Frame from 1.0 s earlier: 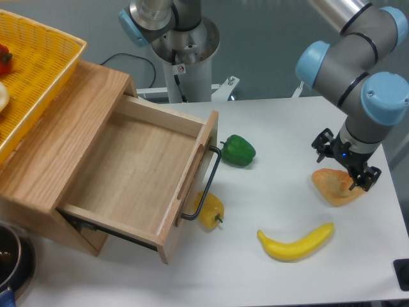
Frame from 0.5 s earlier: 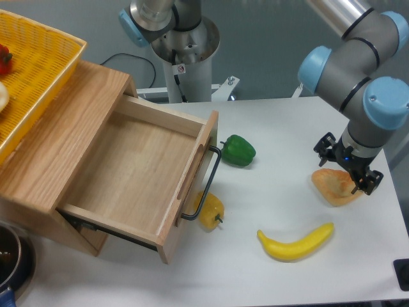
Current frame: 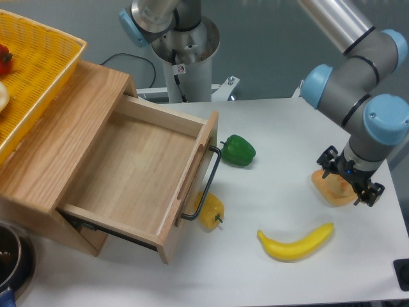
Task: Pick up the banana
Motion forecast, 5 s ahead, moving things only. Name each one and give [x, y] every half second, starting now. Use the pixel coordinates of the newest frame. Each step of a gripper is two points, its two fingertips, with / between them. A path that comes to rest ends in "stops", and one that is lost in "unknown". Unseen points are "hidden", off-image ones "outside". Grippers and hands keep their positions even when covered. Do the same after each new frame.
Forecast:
yellow banana: [296, 247] [296, 247] [296, 247] [296, 247] [296, 247] [296, 247] [296, 247] [294, 245] [295, 239] [293, 218] [289, 198]
gripper: [357, 201]/[327, 176] [340, 217]/[315, 192] [334, 233]/[310, 207] [337, 242]/[312, 217] [334, 245]/[310, 220] [332, 246]/[308, 221] [325, 245]/[304, 224] [318, 240]/[310, 231] [319, 235]/[316, 231] [318, 211]/[314, 208] [316, 181]/[311, 177]

